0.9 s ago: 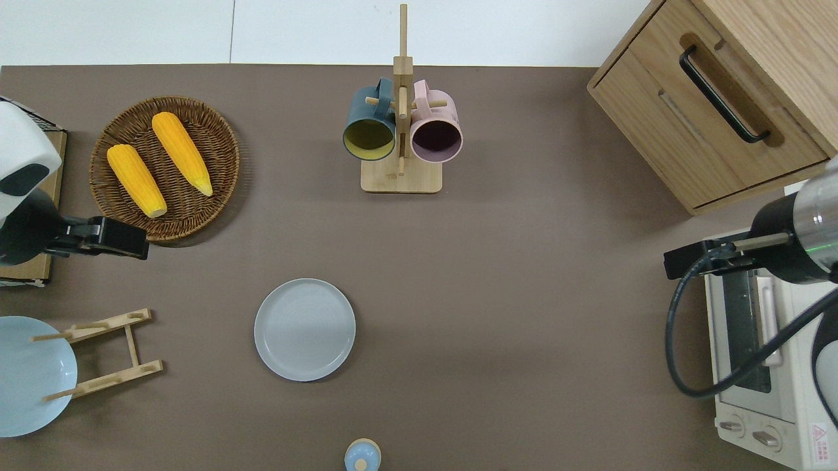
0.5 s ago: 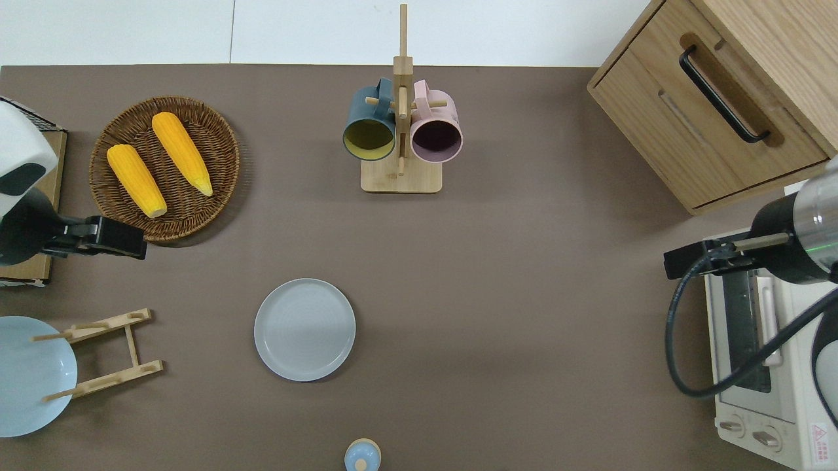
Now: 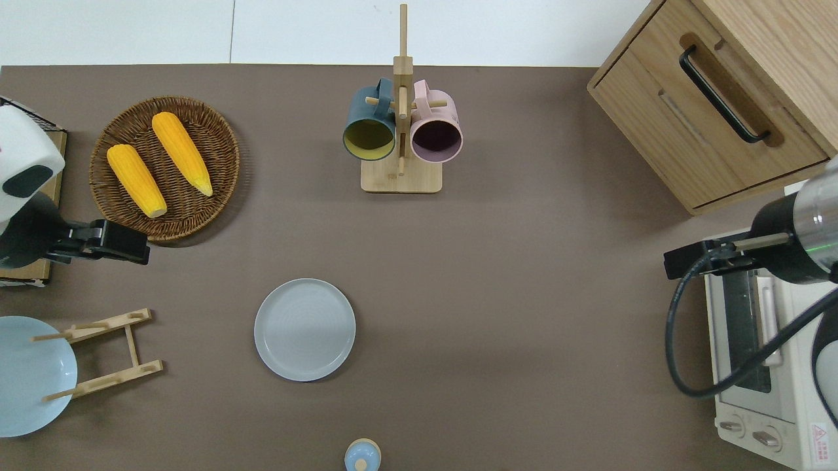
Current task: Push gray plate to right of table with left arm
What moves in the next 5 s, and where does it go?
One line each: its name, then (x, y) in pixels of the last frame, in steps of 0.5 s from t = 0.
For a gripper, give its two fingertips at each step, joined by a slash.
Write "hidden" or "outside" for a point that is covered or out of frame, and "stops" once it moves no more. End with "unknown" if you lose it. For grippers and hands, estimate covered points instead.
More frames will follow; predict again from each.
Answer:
gray plate: (305, 330) (305, 330) (305, 330) (305, 330) (305, 330) (305, 330) (305, 330) (322, 333) (339, 336) (396, 331) (467, 323)
robot's left gripper: (144, 257)/(72, 258) (166, 274)/(98, 273) (202, 286)/(142, 284) (248, 319)/(196, 315) (267, 333)/(220, 330) (284, 343)/(238, 340) (277, 342)/(254, 341) (268, 340)/(265, 340) (275, 340)/(273, 340) (358, 332)/(356, 332) (431, 329)/(429, 330)

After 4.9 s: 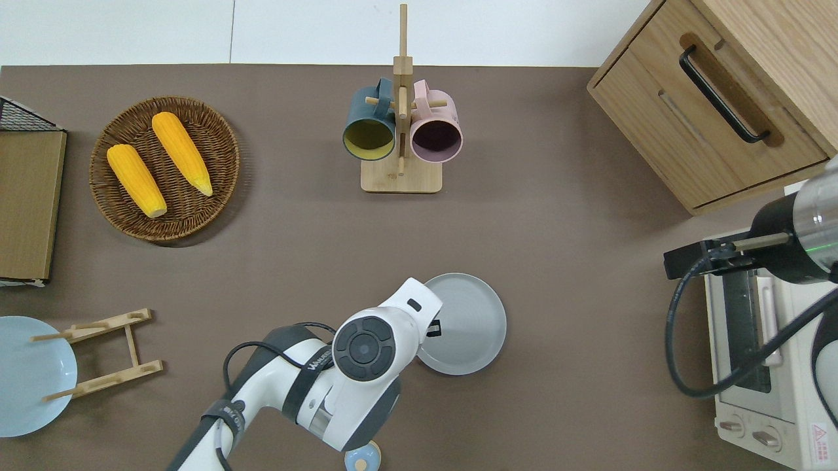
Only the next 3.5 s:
gray plate: (457, 323) (493, 324) (525, 324) stops
robot's left gripper: (413, 329)/(412, 329) (470, 333)/(468, 334) (480, 332)/(478, 332) (482, 325)/(458, 330) (446, 301)/(397, 312) (351, 283)/(297, 291) (254, 276)/(196, 279) (193, 272)/(129, 268)

